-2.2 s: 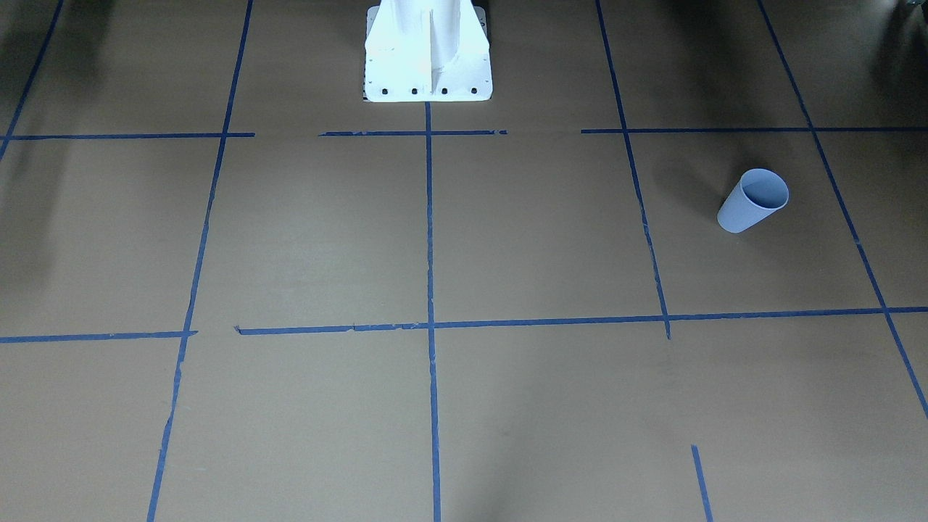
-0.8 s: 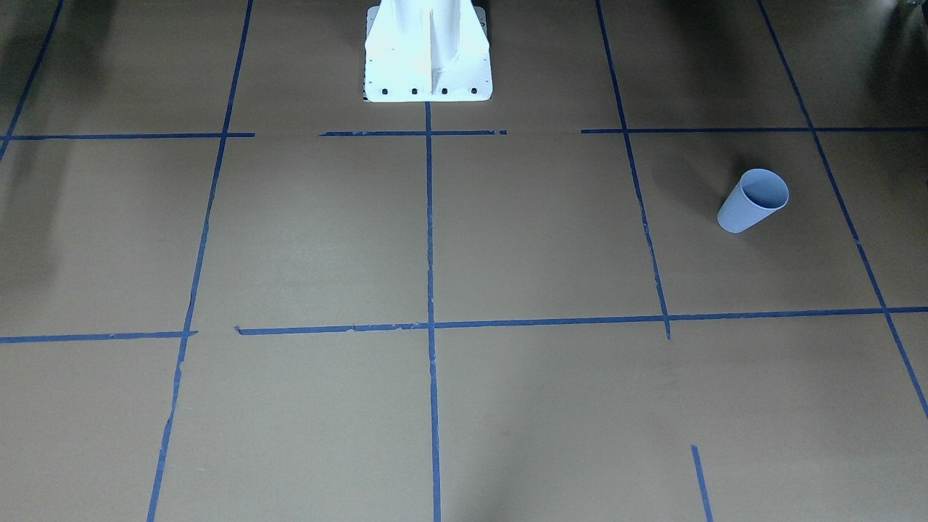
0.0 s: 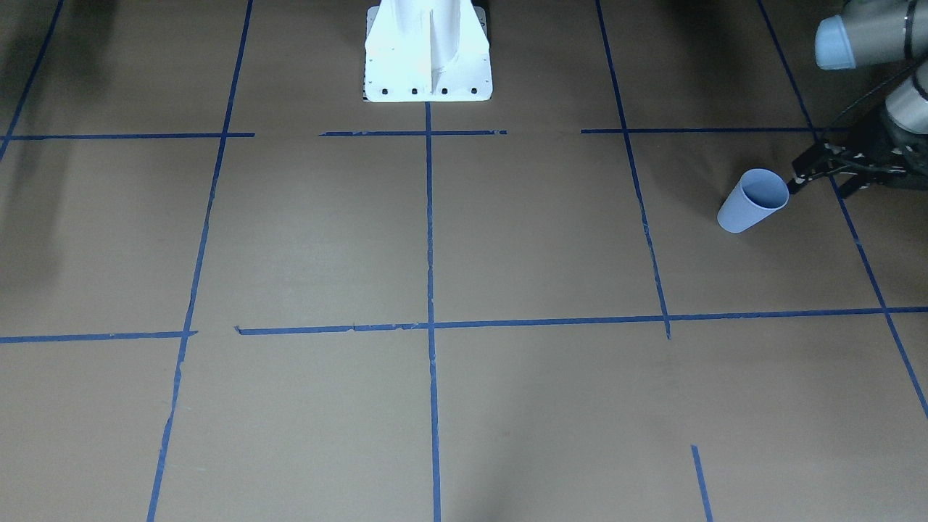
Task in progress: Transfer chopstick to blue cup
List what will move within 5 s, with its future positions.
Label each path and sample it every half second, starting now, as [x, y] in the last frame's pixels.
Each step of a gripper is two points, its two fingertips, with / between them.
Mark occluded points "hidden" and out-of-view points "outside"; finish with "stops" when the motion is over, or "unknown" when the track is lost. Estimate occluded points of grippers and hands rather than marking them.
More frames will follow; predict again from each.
blue cup: [753, 200] [753, 200] [753, 200] [746, 200] [739, 200] [631, 208] [509, 218] [437, 224] stops
right gripper: [790, 188]/[802, 178] [775, 191]/[793, 188] [760, 194]/[785, 197] [756, 195]/[775, 199] [756, 196]/[764, 200] [643, 200]/[650, 205] [516, 205]/[523, 210] [447, 206]/[454, 212] [463, 204]/[470, 210] [479, 202]/[485, 209] [563, 203]/[569, 208]

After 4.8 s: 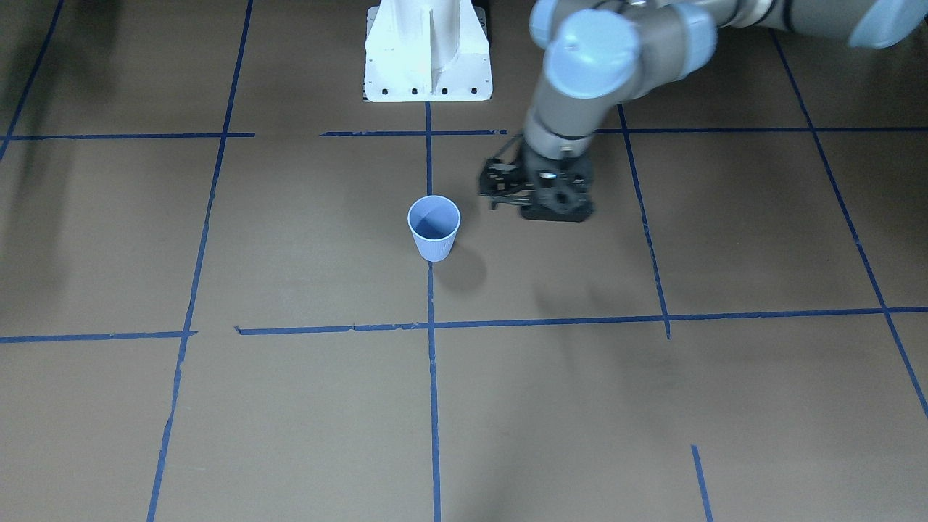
right gripper: [489, 200]/[494, 207] [678, 208]/[684, 208] [856, 213]/[861, 207] [894, 186]/[898, 179] stops

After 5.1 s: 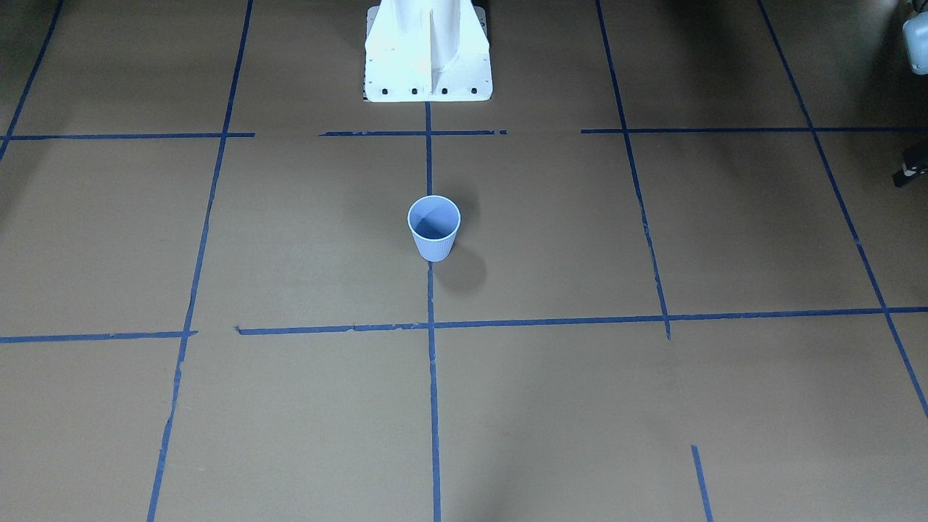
pink chopstick: hidden hidden hidden [48, 224] [213, 223] [324, 221] [364, 223] [400, 225] [407, 224] [414, 224] [415, 227]
left gripper: outside outside outside outside [260, 238]/[265, 226] [307, 236]/[313, 225] [351, 236]/[358, 225] [390, 236]/[397, 224] [398, 233]/[404, 222] [406, 231]/[413, 221] [413, 236]/[425, 223]

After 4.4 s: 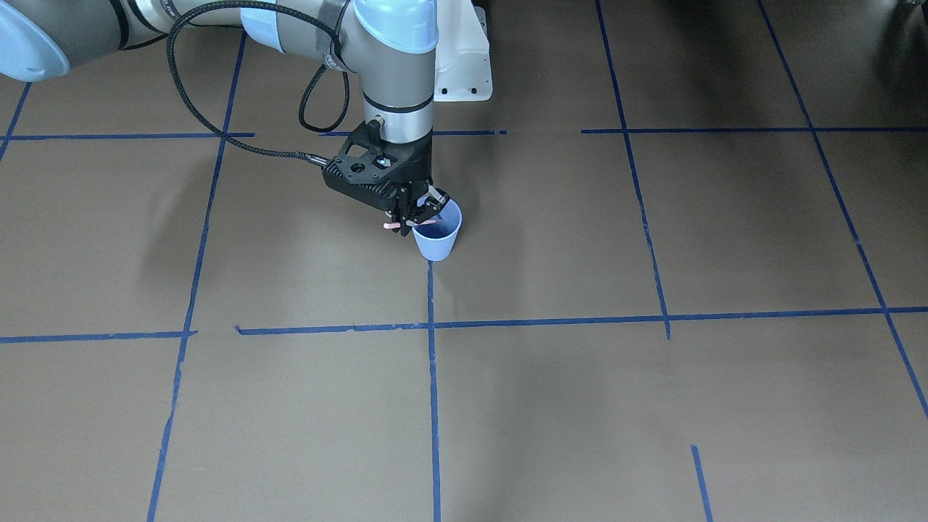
left gripper: [405, 231]/[410, 220] [412, 235]/[423, 222] [419, 239]/[435, 224] [343, 258]/[358, 241] [194, 292]/[201, 272] outside outside outside outside outside outside

